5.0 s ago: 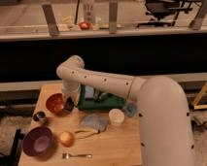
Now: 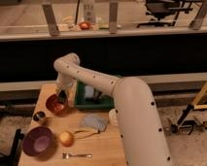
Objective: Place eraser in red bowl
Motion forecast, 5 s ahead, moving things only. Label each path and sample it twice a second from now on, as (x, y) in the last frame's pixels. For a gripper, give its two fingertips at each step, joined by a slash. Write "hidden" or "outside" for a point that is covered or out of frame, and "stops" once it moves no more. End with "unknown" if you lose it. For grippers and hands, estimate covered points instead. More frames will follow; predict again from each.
black eraser: (62, 97) (60, 97) (58, 97) (57, 97) (56, 97) (56, 97) (55, 97) (55, 97) (58, 100) stops
robot's right gripper: (64, 96)/(61, 96) (62, 96)/(61, 96) (60, 96)/(58, 96) (58, 96)/(57, 96) (57, 96)/(56, 96) (57, 96)/(55, 96) (62, 97)/(50, 96) (67, 97)/(45, 95) stops

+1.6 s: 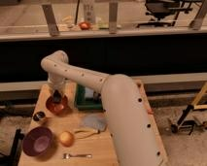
black eraser: (57, 97) (56, 97) (55, 97) (55, 97) (55, 97) (59, 101) stops
robot's right gripper: (58, 96)/(57, 96) (57, 96)/(56, 96) (57, 96)/(55, 96) (63, 97)/(49, 96) (67, 97)/(45, 95) stops

